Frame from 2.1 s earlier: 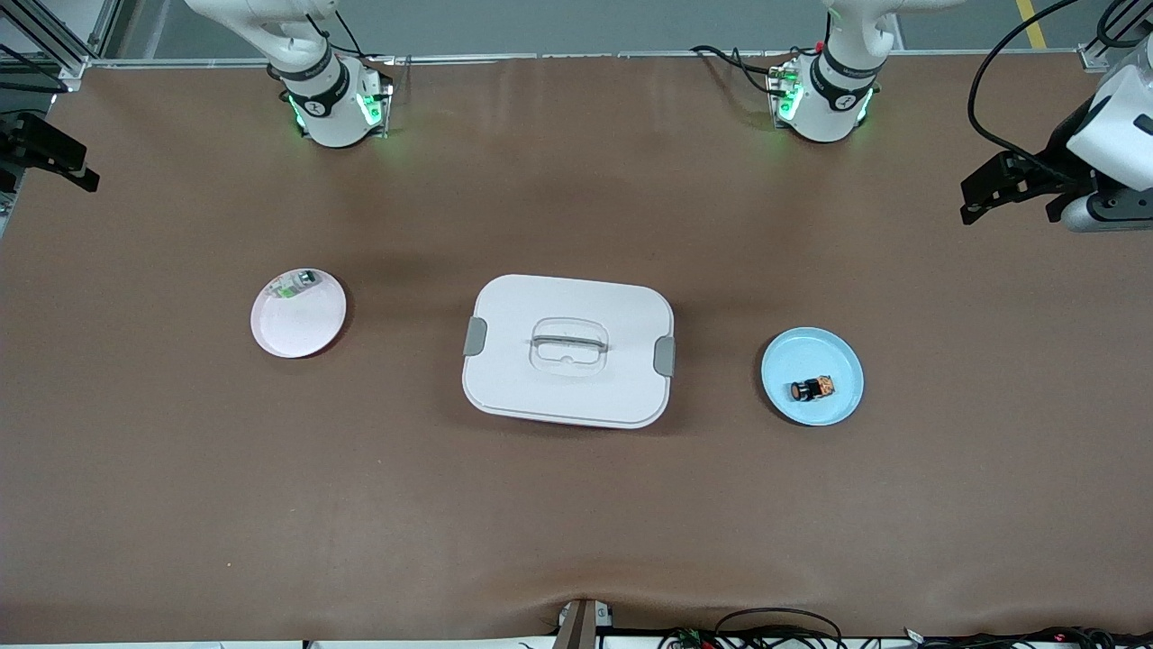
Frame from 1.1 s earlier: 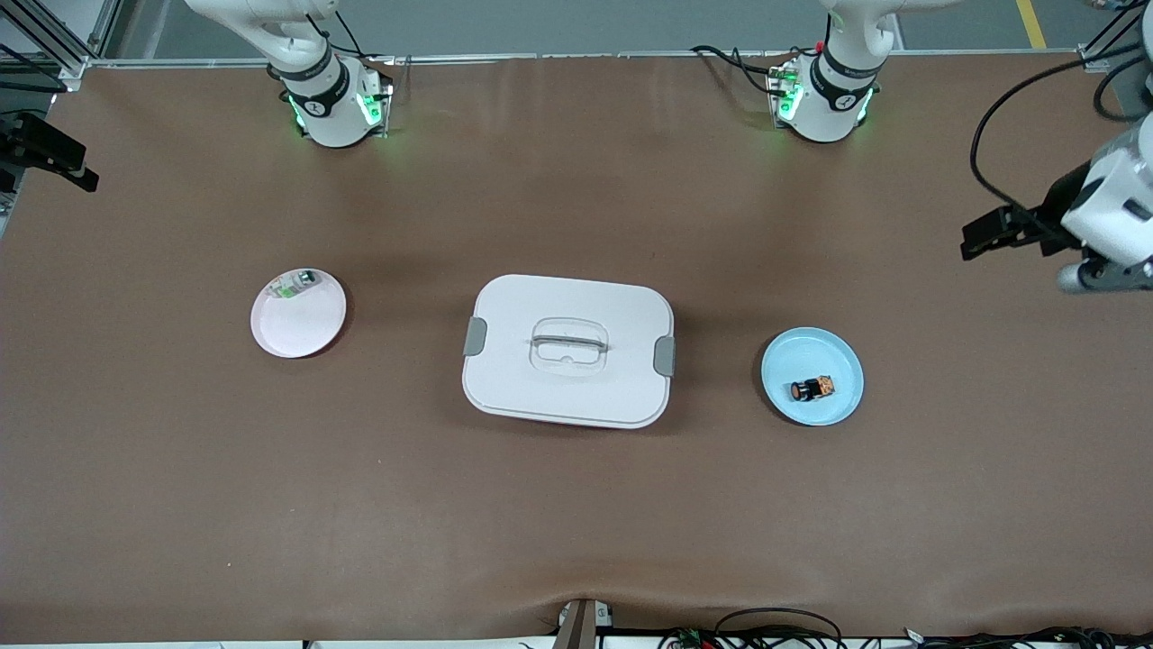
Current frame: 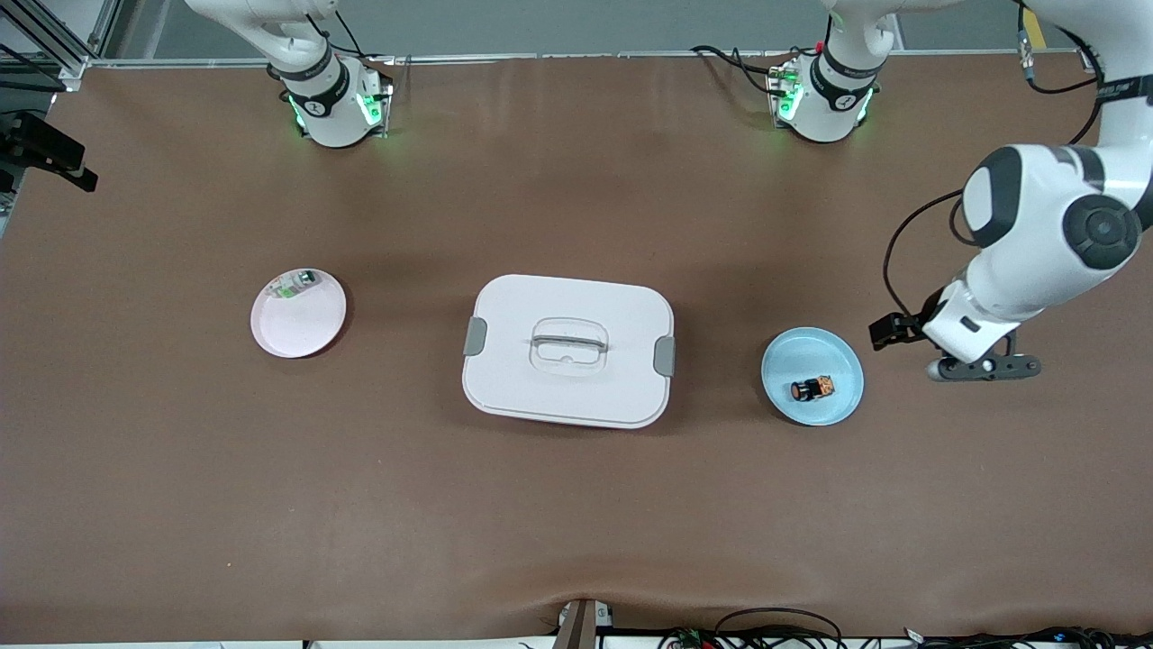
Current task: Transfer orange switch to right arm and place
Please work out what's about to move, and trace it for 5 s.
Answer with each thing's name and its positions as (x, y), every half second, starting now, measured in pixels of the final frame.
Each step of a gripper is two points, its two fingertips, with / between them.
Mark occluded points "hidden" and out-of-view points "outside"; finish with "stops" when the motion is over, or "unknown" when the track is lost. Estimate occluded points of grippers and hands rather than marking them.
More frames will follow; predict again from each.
orange and black switch: (813, 388) (813, 388) (813, 388) (813, 388) (813, 388) (815, 379) (820, 366) (796, 343) (717, 303) (639, 263) (576, 230)
robot's left gripper: (878, 345)/(934, 343) (836, 360)/(888, 357) (808, 380)/(856, 378) (795, 388)/(841, 387) (793, 390)/(837, 388) (797, 395)/(831, 392) (812, 384)/(849, 381) (795, 357)/(835, 347) (709, 327)/(744, 308) (618, 284)/(644, 252) (541, 249)/(563, 212)
robot's right gripper: (13, 185)/(92, 184) (11, 184)/(90, 184) (10, 184)/(90, 184) (10, 184)/(89, 184) (10, 184)/(89, 184) (10, 184)/(89, 184) (12, 184)/(91, 184) (12, 186)/(91, 185) (124, 180)/(199, 183) (293, 181)/(359, 193) (378, 207)/(433, 213)

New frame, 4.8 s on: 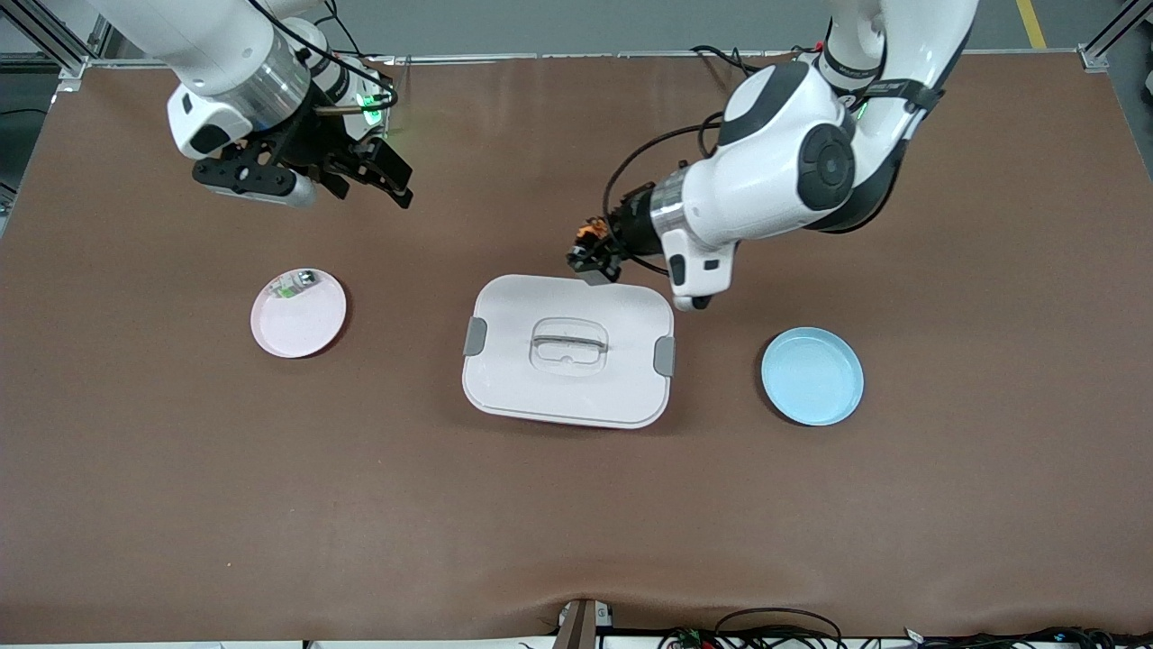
orange and black switch: (591, 238) (551, 216) (511, 195) (497, 194) (488, 197) (485, 200) (483, 202) (481, 204) (412, 206) (319, 224) (247, 254)
robot's left gripper: (570, 262)/(592, 226) (519, 238)/(542, 200) (494, 224)/(517, 186) (487, 224)/(510, 187) (481, 220)/(505, 182) (478, 218)/(502, 180) (475, 217)/(499, 179) (474, 229)/(506, 177) (551, 290)/(577, 235) (672, 338)/(708, 292) (818, 369)/(872, 335)
robot's right gripper: (351, 195)/(409, 203) (406, 213)/(457, 217) (444, 208)/(492, 218) (465, 193)/(515, 203) (472, 187)/(523, 196) (486, 192)/(518, 198) (495, 194)/(514, 197) (492, 191)/(511, 195) (439, 180)/(460, 180) (311, 216)/(334, 205) (223, 252)/(241, 233)

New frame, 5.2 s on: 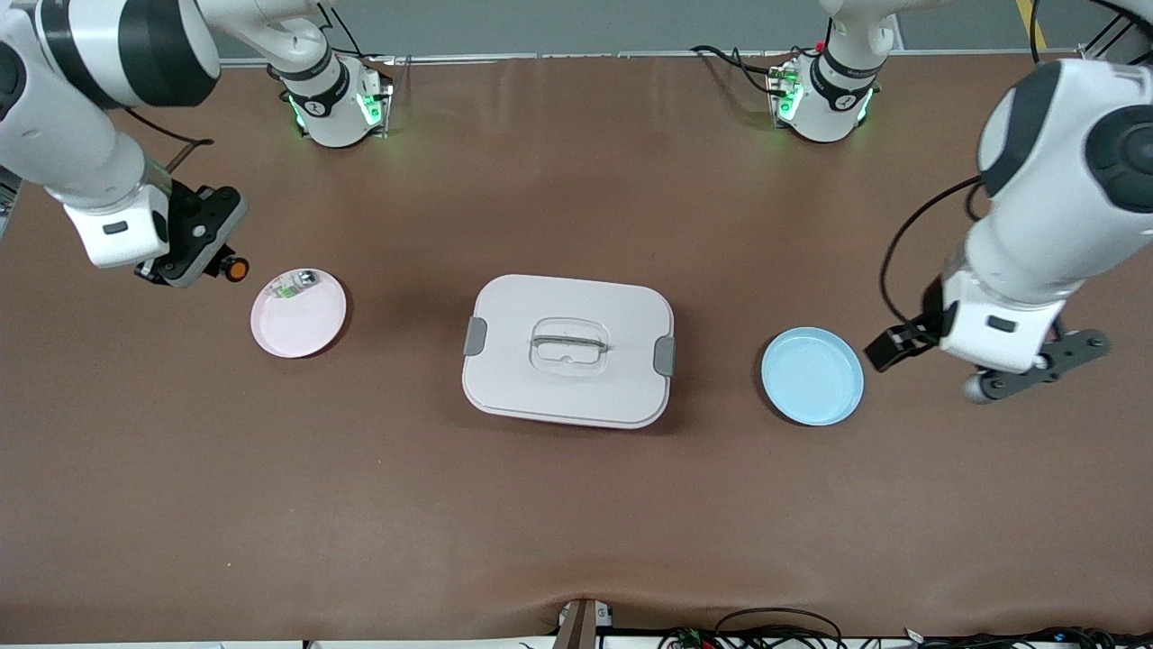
orange and black switch: (229, 267) (226, 291) (241, 307) (272, 310) (294, 308) stops
robot's left gripper: (881, 364)/(945, 337) (983, 338)/(1060, 319) (1031, 277)/(1111, 264) (1011, 246)/(1089, 236) (1000, 241)/(1076, 233) (998, 241)/(1074, 233) (999, 232)/(1076, 225) (994, 229)/(1071, 222) stops
robot's right gripper: (211, 273)/(225, 254) (207, 309)/(217, 290) (222, 323)/(231, 306) (272, 318)/(277, 302) (284, 318)/(289, 302) (292, 319)/(296, 304) (294, 321)/(299, 305) (287, 334)/(299, 295) (247, 342)/(266, 298) (208, 323)/(253, 293) (184, 296)/(239, 296)

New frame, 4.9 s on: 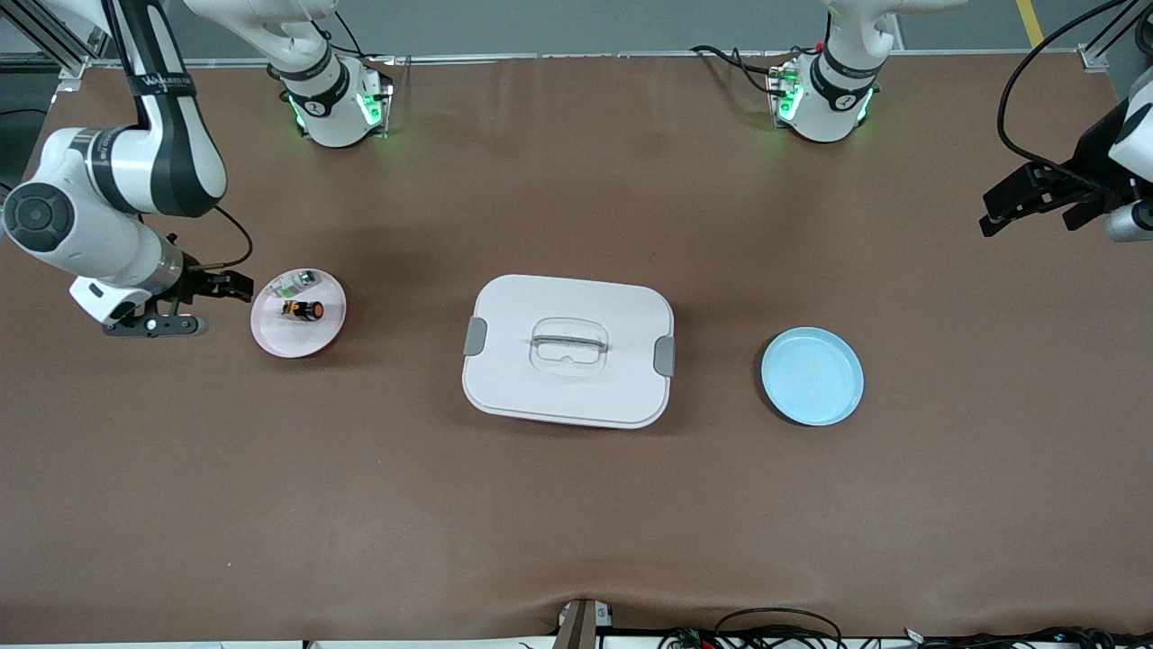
robot's right gripper: (190, 298)/(244, 296) (147, 296)/(206, 299) (89, 300)/(154, 305) (27, 260)/(101, 267) (22, 232)/(97, 237) (22, 211)/(97, 216) stops

